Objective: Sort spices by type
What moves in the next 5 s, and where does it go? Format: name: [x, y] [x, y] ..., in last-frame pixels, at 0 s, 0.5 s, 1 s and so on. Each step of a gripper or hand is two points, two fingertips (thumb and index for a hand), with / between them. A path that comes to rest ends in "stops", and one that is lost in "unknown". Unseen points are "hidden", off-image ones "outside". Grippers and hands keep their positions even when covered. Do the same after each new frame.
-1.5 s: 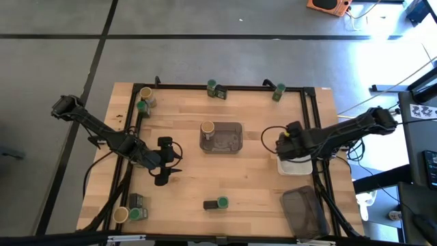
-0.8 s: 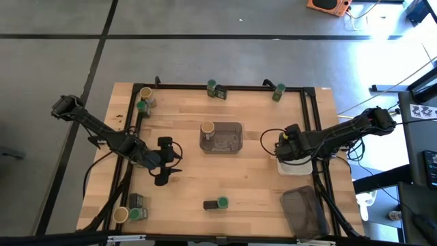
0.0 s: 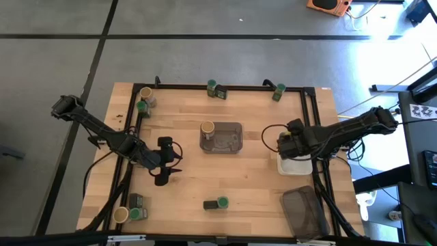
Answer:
green-lidded spice jar: [279, 92] [279, 92] [279, 92] hidden [279, 92] [279, 92] [279, 92] [274, 90] [266, 108] [261, 134] [269, 169]
human hand: outside outside outside outside outside outside [60, 146]/[59, 159] [71, 72]/[76, 73] outside outside outside
robot's left gripper: [182, 159]/[182, 170] [183, 159]/[182, 170] [185, 159]/[183, 171] [186, 155]/[185, 167] [192, 146]/[192, 158] stops
robot's right gripper: [288, 137]/[301, 132] [273, 123]/[286, 117] [273, 105]/[286, 100] [274, 91]/[287, 87] [277, 84]/[289, 80] [274, 91]/[285, 86] [274, 91]/[282, 87] [271, 91]/[278, 88] [260, 110]/[266, 104] [259, 136]/[264, 129] [268, 172]/[273, 165]

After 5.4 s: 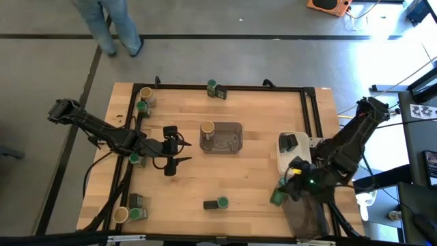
green-lidded spice jar: [279, 193] [292, 200] [295, 194] [291, 189] stops
dark translucent plastic bin: [305, 213] [305, 214] [304, 210] [302, 206] stops
robot's left gripper: [192, 146]/[192, 157] [192, 146]/[192, 157] [192, 145]/[192, 157] [192, 145]/[192, 157] [192, 145]/[192, 157] [192, 146]/[192, 157] [192, 144]/[192, 156] [189, 122]/[193, 137] [163, 103]/[174, 115] [139, 99]/[153, 108] [134, 100]/[148, 108]
robot's right gripper: [279, 190]/[284, 185] [294, 198]/[301, 194] [292, 192]/[299, 188] [288, 190]/[296, 184] [293, 193]/[302, 186] [287, 180]/[294, 174] [262, 157]/[269, 145] [246, 129]/[253, 116] [235, 126]/[238, 112] [228, 132]/[231, 119] [226, 120]/[231, 107]

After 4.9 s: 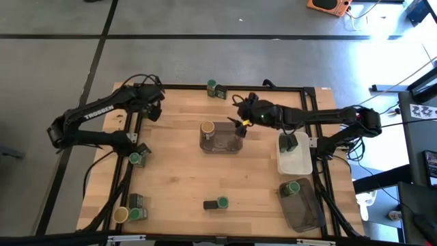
robot's left gripper: [134, 99]/[148, 108] [133, 100]/[146, 108] [131, 99]/[145, 107] [133, 103]/[147, 110] [134, 105]/[147, 111] [138, 106]/[150, 111] [141, 107]/[151, 111] [142, 109]/[149, 113] [151, 114]/[157, 118] [163, 125]/[168, 132] [179, 145]/[182, 153]
robot's right gripper: [227, 118]/[232, 106] [220, 125]/[223, 112] [221, 128]/[223, 115] [222, 128]/[224, 114] [223, 129]/[224, 115] [223, 132]/[224, 119] [222, 135]/[224, 122] [222, 135]/[224, 122] [222, 135]/[224, 122] [225, 149]/[225, 135] [241, 179]/[239, 164]

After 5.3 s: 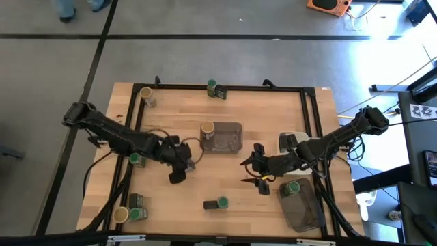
green-lidded spice jar: [188, 165] hidden hidden [214, 175] [214, 175] [214, 175] [214, 175] [217, 175] [241, 180] [271, 196] [287, 206]
robot's left gripper: [186, 159]/[187, 168] [202, 169]/[202, 178] [212, 170]/[212, 180] [209, 166]/[208, 179] [195, 174]/[193, 188] stops
robot's right gripper: [241, 181]/[240, 166] [242, 187]/[242, 172] [238, 190]/[237, 175] [232, 185]/[233, 170] [215, 182]/[215, 168] [210, 179]/[211, 166] [210, 180]/[211, 166] [211, 178]/[212, 168] [236, 180]/[236, 168] [272, 202]/[270, 191] [287, 207]/[288, 197]

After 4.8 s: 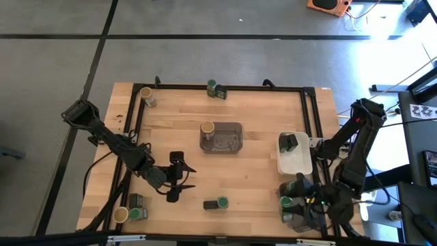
green-lidded spice jar: [286, 208] [289, 203] [289, 201] [289, 201] [288, 200] [287, 200] [285, 198] [287, 198] hidden hidden [287, 199]
robot's right gripper: [283, 210]/[282, 199] [288, 204]/[289, 194] [284, 204]/[286, 194] [284, 205]/[287, 193] [284, 204]/[287, 195] [282, 200]/[285, 191] [278, 201]/[281, 189] [277, 199]/[281, 187] [252, 204]/[253, 190] [237, 186]/[240, 173] [225, 201]/[228, 182]

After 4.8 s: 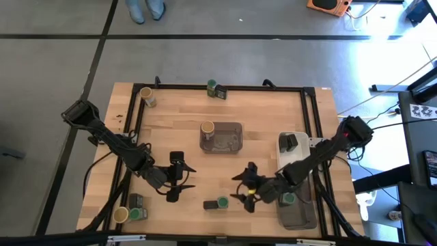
green-lidded spice jar: [223, 202] [223, 202] [223, 202] [232, 204] [241, 205] [251, 207] [273, 211] [287, 211] [286, 209] [284, 208] [286, 211]
human hand: outside outside outside outside outside outside outside outside [94, 20]/[91, 27] [84, 22]/[85, 28] outside
robot's right gripper: [229, 195]/[232, 180] [225, 202]/[227, 184] [221, 211]/[219, 193] [219, 210]/[218, 197] [221, 208]/[220, 197] [248, 215]/[246, 203] [276, 229]/[272, 217] [287, 214]/[286, 203] [281, 215]/[282, 205] [279, 214]/[280, 204] [284, 218]/[284, 207]

